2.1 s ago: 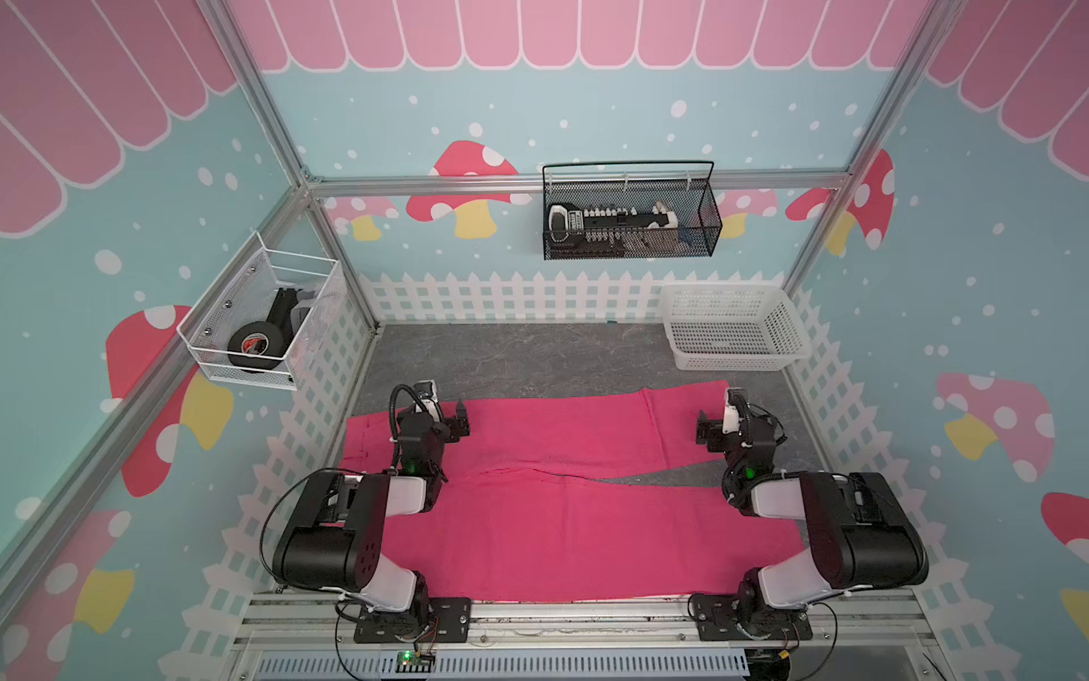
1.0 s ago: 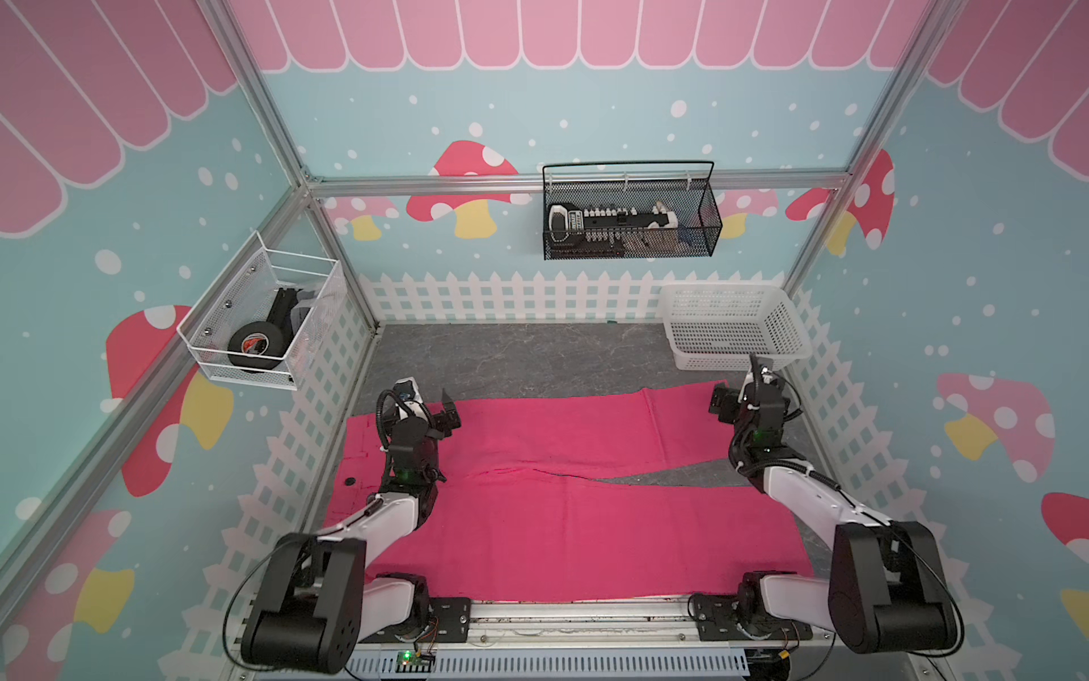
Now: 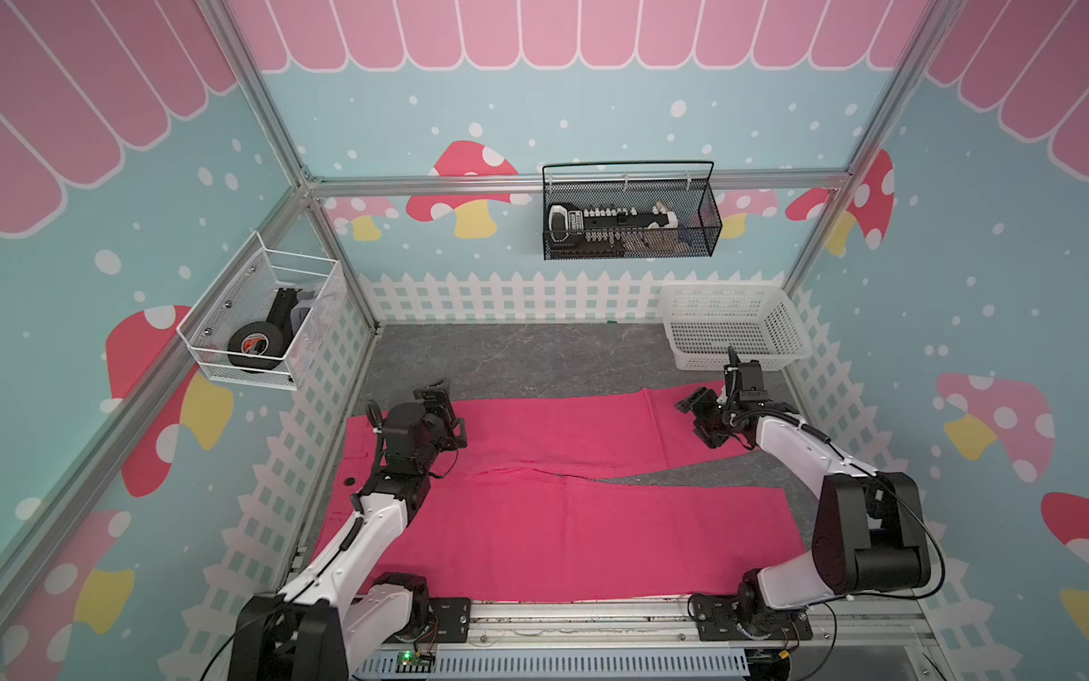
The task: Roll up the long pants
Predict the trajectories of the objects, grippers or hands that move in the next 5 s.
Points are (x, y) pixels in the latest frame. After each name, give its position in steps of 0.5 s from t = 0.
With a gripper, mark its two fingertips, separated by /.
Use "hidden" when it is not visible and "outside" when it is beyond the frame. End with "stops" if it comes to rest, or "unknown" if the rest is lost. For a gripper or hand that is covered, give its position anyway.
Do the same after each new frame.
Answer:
pink long pants: (560, 497) (560, 497) (560, 497) (560, 497) (560, 497) (560, 497) (560, 497) (564, 501) (568, 503) (574, 508) (577, 512)
robot's left gripper: (462, 416)/(449, 380) (461, 452)/(447, 413) (457, 395)/(454, 363) (407, 406)/(407, 406) (406, 408)/(406, 408) (416, 425)/(422, 403) (421, 410)/(421, 386) (413, 409)/(413, 388) (416, 413)/(416, 392) (418, 412)/(419, 398) (421, 419)/(421, 419)
robot's right gripper: (677, 404)/(693, 428) (620, 362)/(645, 374) (633, 360)/(659, 361) (704, 363)/(727, 376) (705, 386)/(705, 387) (697, 394)/(710, 406) (694, 394)/(706, 405) (693, 397)/(705, 408) stops

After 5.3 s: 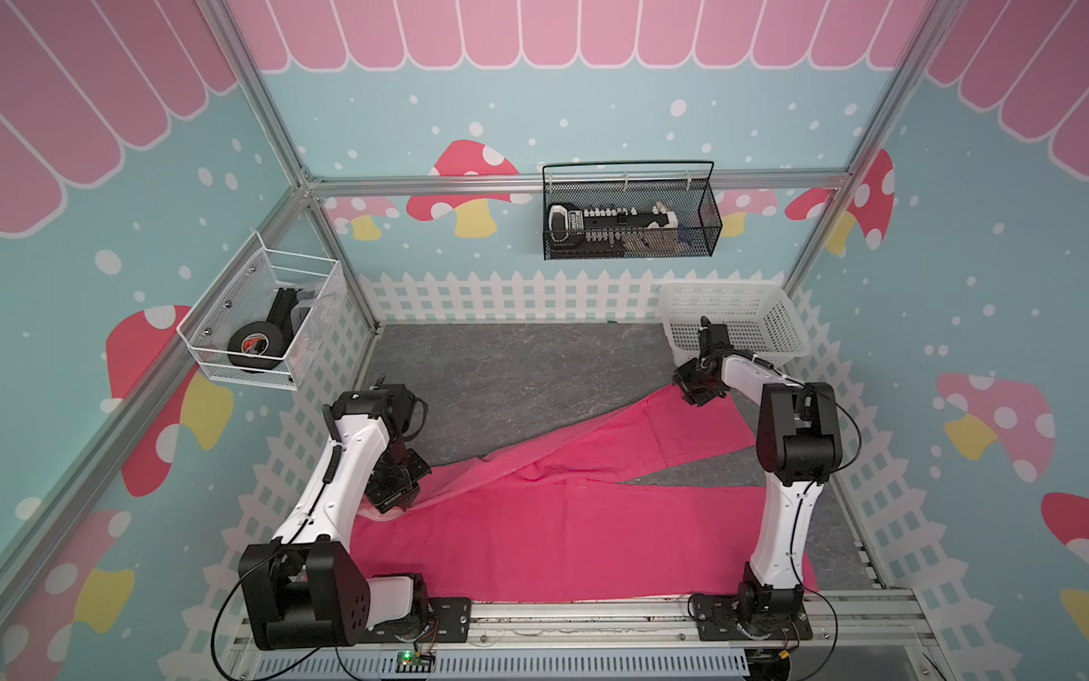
pink long pants: (578, 514) (579, 515) (580, 516) (581, 516) (582, 516) (582, 516) (580, 518) (574, 525) (567, 525) (563, 515) (565, 475)
robot's left gripper: (421, 424)/(421, 424) (424, 437)/(424, 437) (419, 464)/(419, 464) (412, 484)/(412, 484) (405, 515)/(405, 515) (402, 524)/(402, 524) (400, 525)/(400, 525) (398, 526)/(398, 526) (391, 511)/(391, 511) (398, 512)/(398, 512) (421, 395)/(421, 395)
robot's right gripper: (697, 400)/(709, 410) (697, 383)/(707, 395) (671, 390)/(679, 401) (674, 384)/(682, 396) (675, 384)/(683, 396) (677, 376)/(684, 388) (667, 377)/(674, 387) (667, 389)/(667, 389) (702, 396)/(702, 396) (741, 482)/(741, 482) (742, 404)/(743, 405)

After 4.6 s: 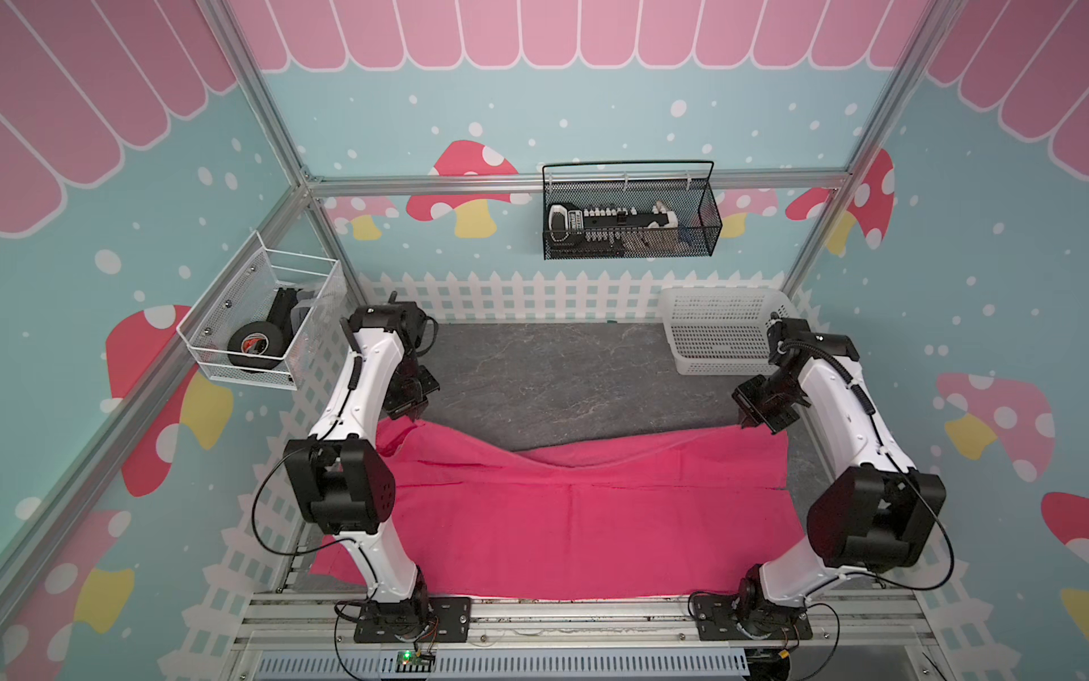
pink long pants: (563, 514) (565, 465) (565, 460) (566, 443) (568, 437) (568, 441) (563, 454) (561, 461) stops
robot's left gripper: (401, 490)/(401, 490) (427, 377)/(427, 377) (433, 346)/(433, 346) (432, 308)/(432, 308) (438, 295)/(438, 295) (415, 315)/(415, 315) (407, 379)/(407, 379) (395, 396)/(395, 396) (400, 391)/(409, 383) (459, 412)/(463, 409) (465, 410)/(468, 408)
robot's right gripper: (743, 478)/(743, 479) (743, 396)/(744, 397) (737, 376)/(737, 376) (735, 364)/(735, 364) (735, 371)/(735, 372) (737, 430)/(738, 431) (726, 498)/(726, 499) (702, 516)/(710, 529) (699, 491)/(714, 510) (727, 450)/(745, 461) (726, 478)/(744, 489)

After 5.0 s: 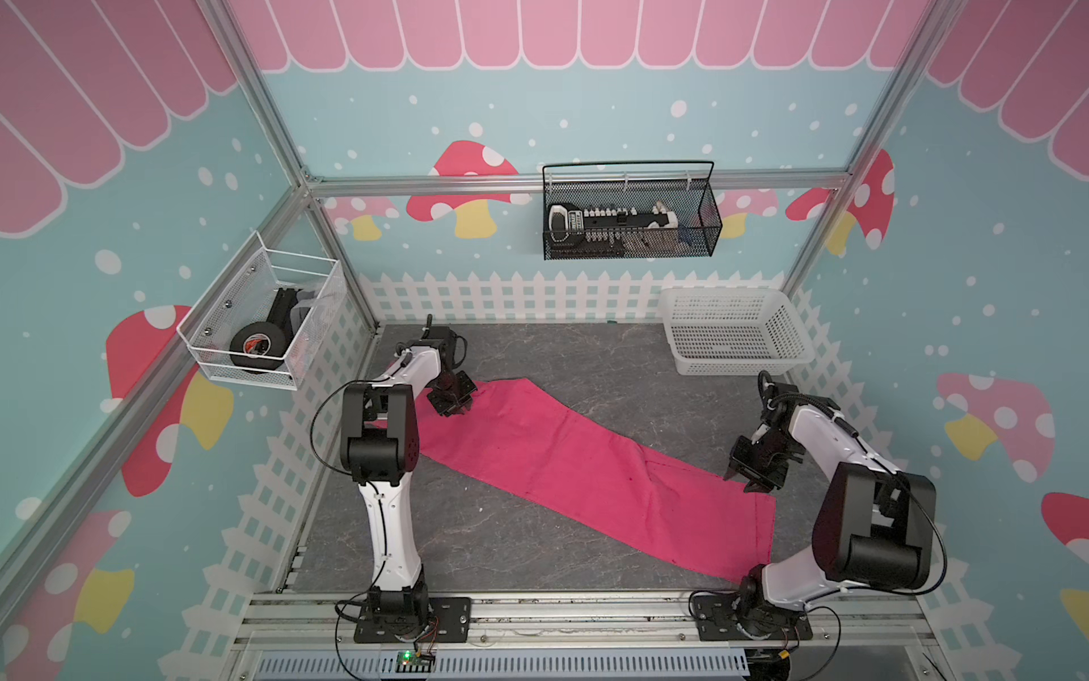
robot's left gripper: (465, 410)/(468, 408) (472, 395)/(475, 392) (473, 393)/(476, 391) (473, 391)/(476, 389) (473, 391)/(476, 389) (473, 391)/(476, 389) (473, 392)/(476, 390) (473, 392)/(475, 390) (473, 388)/(476, 387) (474, 388)/(477, 386) (511, 413)/(514, 412)
robot's right gripper: (726, 478)/(744, 489) (752, 460)/(768, 470) (743, 492)/(754, 499) (744, 492)/(752, 497) (746, 492)/(754, 497) (749, 489)/(755, 493) (750, 489)/(753, 491) (756, 495)/(757, 495) (777, 510)/(777, 510) (764, 490)/(787, 502) (747, 512)/(764, 525)

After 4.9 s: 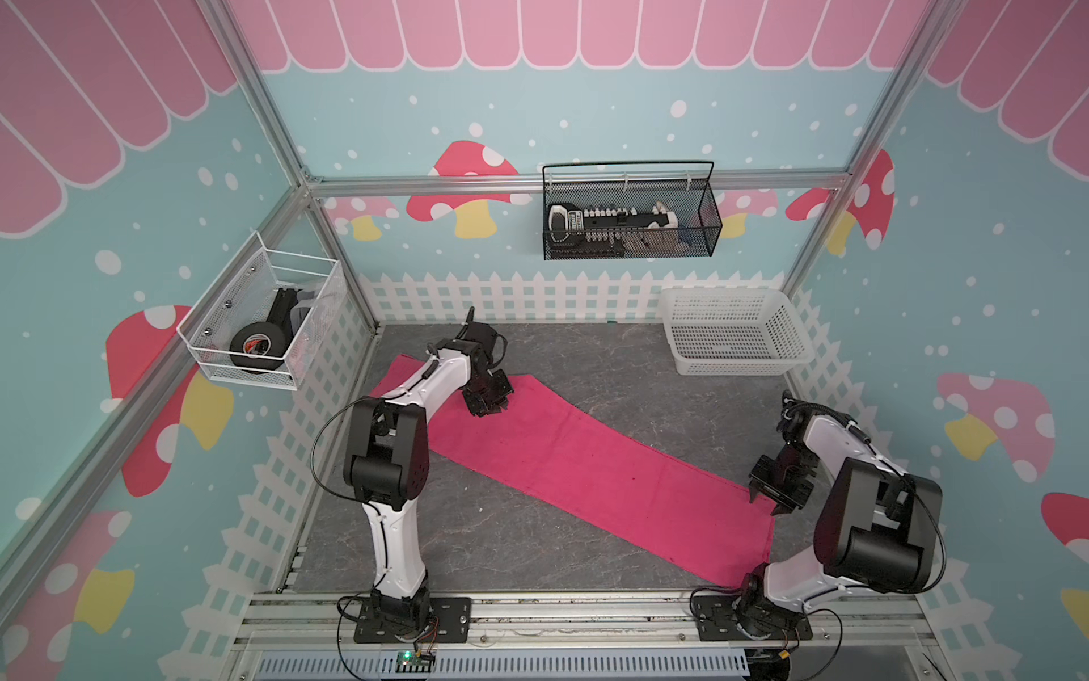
pink long pants: (570, 465) (572, 465) (575, 448) (573, 439) (570, 439) (568, 439) (567, 438) (583, 439) (607, 436) (612, 435) (644, 449)
robot's left gripper: (502, 409)/(505, 407) (553, 422)/(556, 421) (564, 410)/(566, 409) (559, 408)/(562, 406) (541, 402)/(544, 400) (529, 399)/(532, 397) (507, 394)/(510, 392) (481, 387)/(484, 385) (488, 401)/(491, 399) (525, 409)/(528, 408) (602, 435)/(605, 434)
robot's right gripper: (753, 502)/(771, 514) (739, 536)/(751, 546) (747, 504)/(759, 512) (753, 469)/(770, 479) (769, 480)/(787, 492) (767, 486)/(784, 498) (769, 487)/(771, 489) (786, 486)/(788, 487) (825, 455)/(827, 456) (774, 410)/(776, 412) (684, 361)/(685, 363)

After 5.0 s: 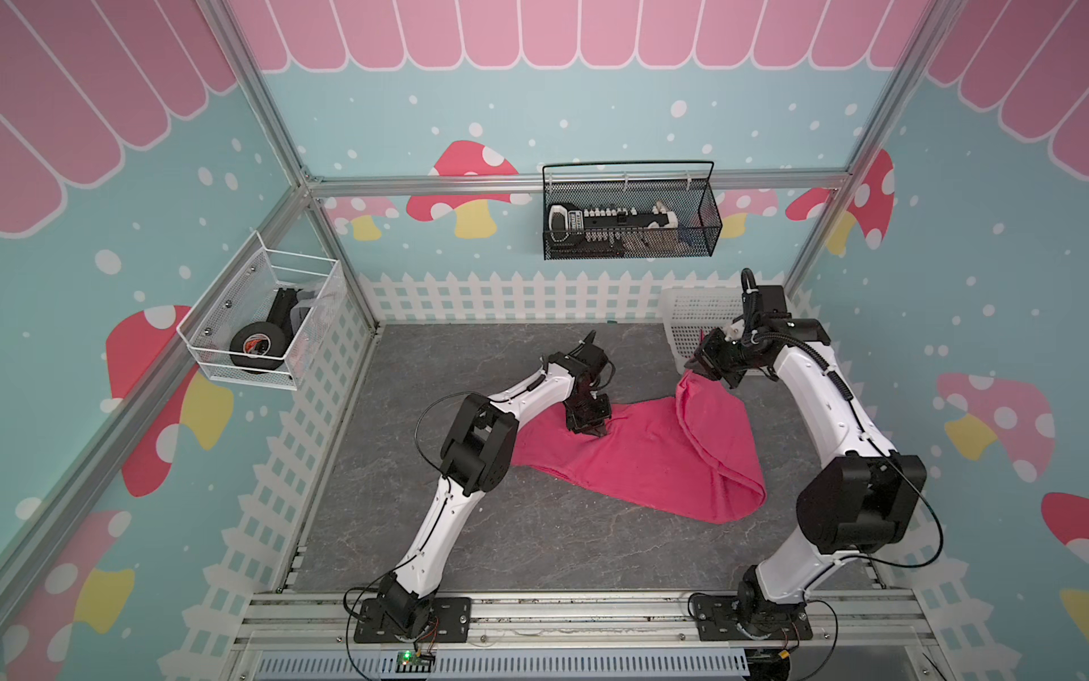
pink long pants: (645, 449) (633, 444) (622, 438) (619, 448) (614, 449) stops
robot's left gripper: (601, 435)/(605, 434) (533, 395)/(536, 394) (473, 363)/(476, 361) (458, 376)/(461, 373) (453, 384)/(456, 381) (455, 385)/(459, 383) (492, 397)/(496, 395) (526, 425)/(530, 423) (544, 422)/(548, 421) stops
robot's right gripper: (687, 365)/(689, 367) (672, 324)/(673, 326) (619, 349)/(621, 351) (585, 378)/(587, 379) (544, 400)/(546, 401) (524, 418)/(527, 419) (518, 412)/(537, 419) (661, 385)/(678, 396) (700, 435)/(718, 446) (686, 414)/(702, 423) (668, 410)/(683, 417)

